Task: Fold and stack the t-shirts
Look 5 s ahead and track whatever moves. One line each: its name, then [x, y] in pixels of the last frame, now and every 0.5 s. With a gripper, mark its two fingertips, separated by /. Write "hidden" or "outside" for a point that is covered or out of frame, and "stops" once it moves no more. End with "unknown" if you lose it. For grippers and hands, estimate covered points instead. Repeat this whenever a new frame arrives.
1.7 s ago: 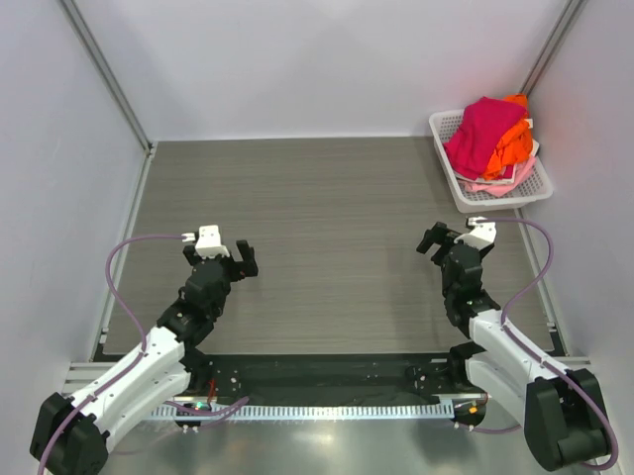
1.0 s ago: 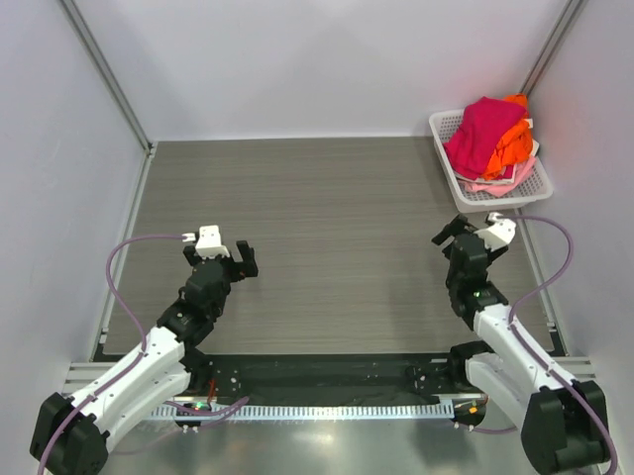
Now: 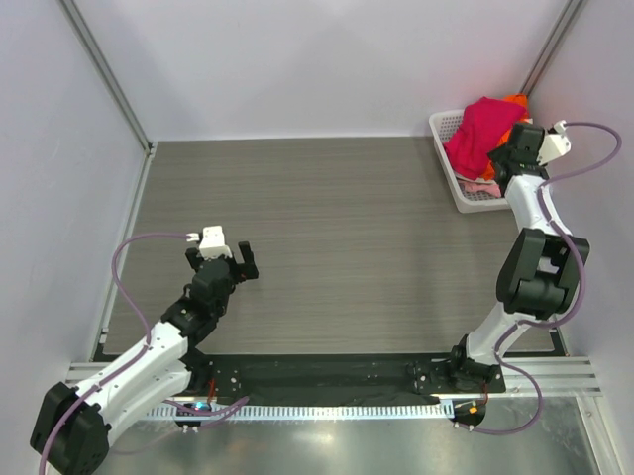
orange t-shirt: [508, 140] [508, 140] [498, 139] [468, 135] [415, 140] [302, 223] [287, 258] [290, 265] stops
crimson t-shirt: [482, 136] [482, 136] [481, 129] [472, 140] [457, 164] stops
salmon pink t-shirt: hidden hidden [487, 154] hidden hidden [499, 137] stops
robot's left gripper: [218, 255]/[251, 251] [220, 255]/[253, 251] [220, 255]/[253, 251] [219, 254]/[253, 250] [218, 254]/[252, 249] [211, 254]/[244, 246] [211, 259]/[244, 252] [201, 260]/[234, 249] [208, 259]/[240, 249] [223, 252]/[247, 243] [235, 252]/[244, 248]
robot's right gripper: [499, 156]/[507, 170] [494, 164]/[502, 177] [497, 167]/[497, 167] [508, 55]/[508, 55] [420, 83]/[420, 83] [308, 197]/[308, 197] [334, 234]/[353, 234] [359, 234]/[371, 234] [334, 258]/[348, 259] [329, 252]/[343, 252] [323, 255]/[339, 254]

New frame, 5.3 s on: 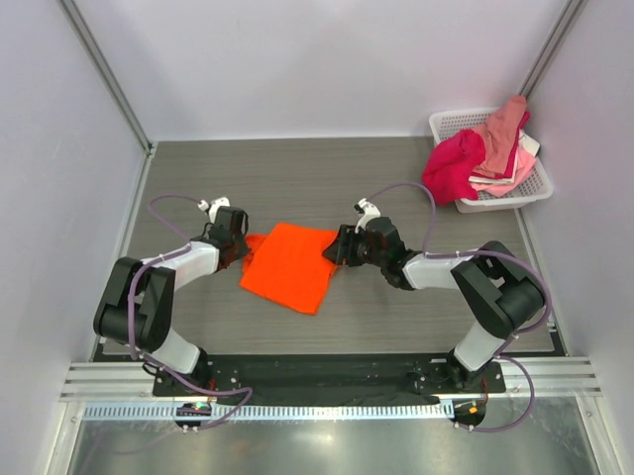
orange t-shirt: [290, 266] [303, 255] [313, 203] [318, 216] [337, 244] [319, 257] stops
robot's left gripper: [240, 249]/[240, 249] [228, 242]/[228, 242] [199, 162]/[199, 162] [169, 170]/[169, 170] [183, 169]/[183, 169] [198, 198]/[224, 174] [209, 249]/[230, 225] [215, 259]/[236, 237] [244, 259]/[270, 245] [256, 288]/[277, 281] [266, 301]/[277, 298]
robot's right gripper: [324, 253]/[336, 252] [357, 240]/[357, 240] [388, 195]/[388, 195] [420, 192]/[420, 192] [395, 161]/[395, 161] [351, 200]/[370, 205] [360, 258]/[372, 262] [349, 268]/[359, 271] [363, 255]/[363, 255] [369, 256]/[374, 256] [367, 251]/[372, 251]

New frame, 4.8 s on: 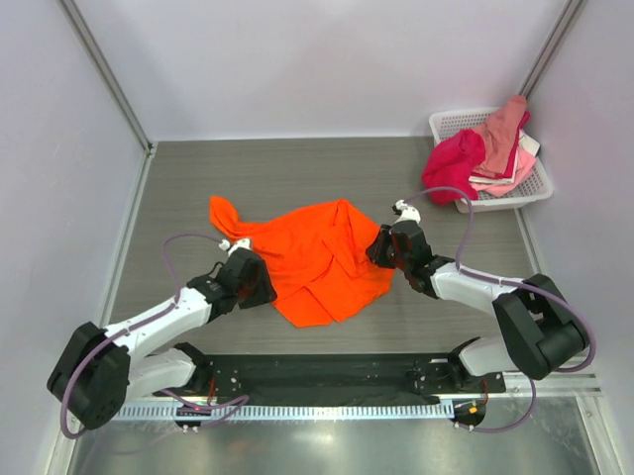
orange t-shirt: [316, 259] [316, 259] [316, 259] [316, 259] [316, 259] [317, 258] [320, 253] [344, 236] [356, 245] [343, 230] [383, 141]
robot's left gripper: [263, 297]/[276, 294] [274, 297]/[275, 297] [272, 272]/[272, 272] [258, 262]/[258, 262] [257, 263]/[257, 263] [256, 256]/[256, 256] [222, 201]/[222, 201] [154, 157]/[154, 157] [145, 177]/[145, 177] [199, 144]/[199, 144] [170, 110]/[171, 108]
robot's right gripper: [367, 251]/[372, 251] [366, 252]/[371, 253] [353, 260]/[367, 260] [344, 270]/[357, 267] [354, 274]/[357, 274] [360, 266]/[360, 266] [403, 209]/[403, 209] [467, 139]/[467, 139] [592, 135]/[592, 135] [404, 103]/[404, 103] [429, 50]/[429, 50]

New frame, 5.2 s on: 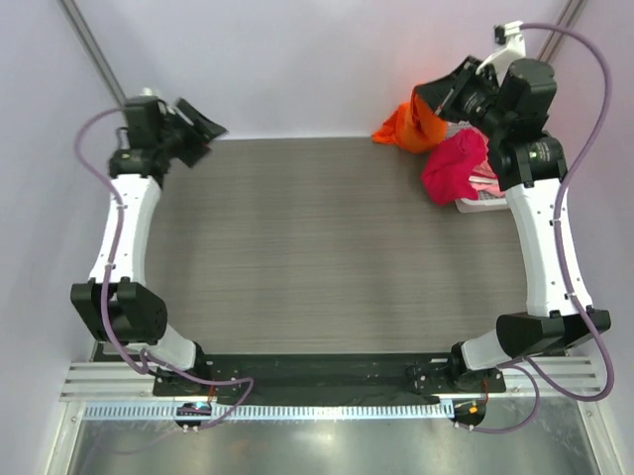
orange t-shirt: [412, 125] [389, 176] [337, 303] [320, 346] [327, 346] [328, 345] [328, 345] [328, 345] [329, 328] [314, 210] [353, 220]
robot's left gripper: [213, 147]/[226, 130] [277, 211]/[302, 202] [274, 235]/[300, 234] [259, 259]/[287, 256] [283, 297]/[296, 301] [287, 341]/[299, 350] [282, 358]/[293, 366] [287, 362]/[287, 362] [277, 296]/[277, 296] [208, 174]/[208, 174] [139, 181]/[139, 181]
robot's right gripper: [419, 88]/[419, 88] [382, 98]/[382, 98] [375, 117]/[375, 117] [384, 200]/[384, 200] [419, 216]/[419, 216] [420, 221]/[420, 221] [419, 219]/[419, 219] [418, 219]/[418, 219] [417, 206]/[417, 206] [421, 105]/[421, 105] [521, 147]/[521, 147]

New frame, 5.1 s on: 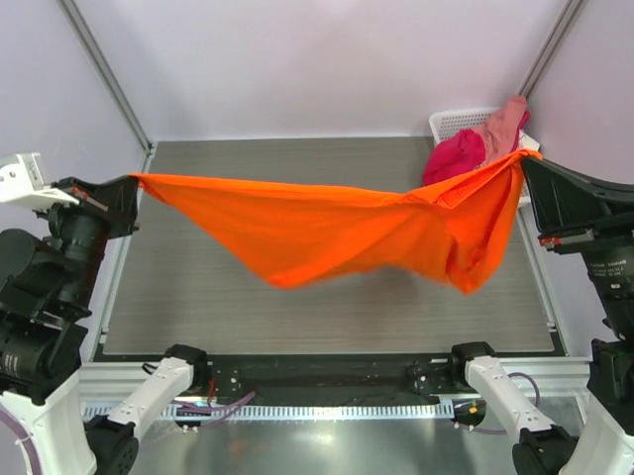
orange t-shirt: [362, 223] [331, 222] [306, 118] [302, 150] [313, 208] [315, 213] [314, 208] [313, 204] stops
robot's left gripper: [138, 170]/[138, 170] [211, 132]/[211, 132] [163, 87]/[163, 87] [209, 200]/[209, 200] [220, 268]/[220, 268] [213, 259]/[213, 259] [213, 242]/[213, 242] [209, 229]/[209, 229] [206, 236]/[219, 216] [214, 264]/[226, 247] [216, 259]/[223, 250]
robot's right gripper: [528, 143]/[528, 143] [435, 98]/[435, 98] [437, 25]/[437, 25] [399, 180]/[399, 180] [407, 250]/[407, 250] [406, 234]/[406, 234] [392, 187]/[392, 187] [382, 169]/[382, 169] [375, 190]/[392, 196] [386, 236]/[403, 239] [399, 232]/[401, 233]

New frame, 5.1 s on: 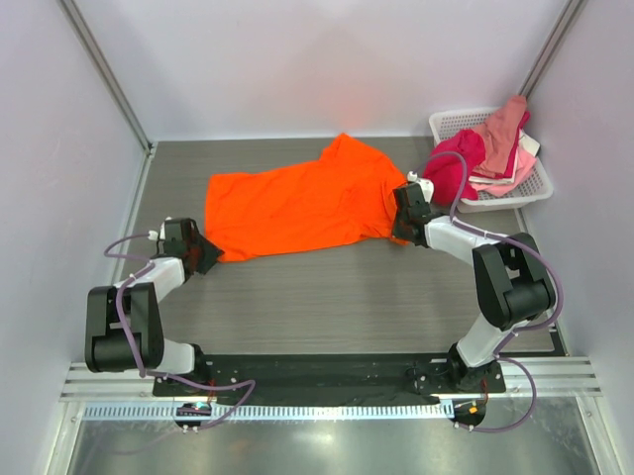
orange t-shirt: [312, 203] [305, 209] [303, 210] [304, 210] [305, 210] [305, 210] [305, 210] [308, 204] [317, 187] [319, 204] [324, 217]
robot's left gripper: [217, 259]/[222, 252] [203, 262]/[203, 262] [204, 261]/[204, 261] [205, 262]/[205, 262] [205, 262]/[205, 262] [206, 262]/[206, 262] [206, 262]/[206, 262] [208, 262]/[208, 262] [182, 185]/[182, 185] [162, 157]/[162, 157] [186, 138]/[186, 138]
robot's right gripper: [400, 232]/[401, 232] [412, 230]/[412, 230] [408, 223]/[427, 231] [383, 244]/[396, 255] [426, 241]/[429, 246] [427, 242]/[435, 252] [405, 241]/[413, 250] [416, 238]/[416, 238] [439, 157]/[439, 157] [487, 129]/[487, 129] [443, 106]/[443, 106]

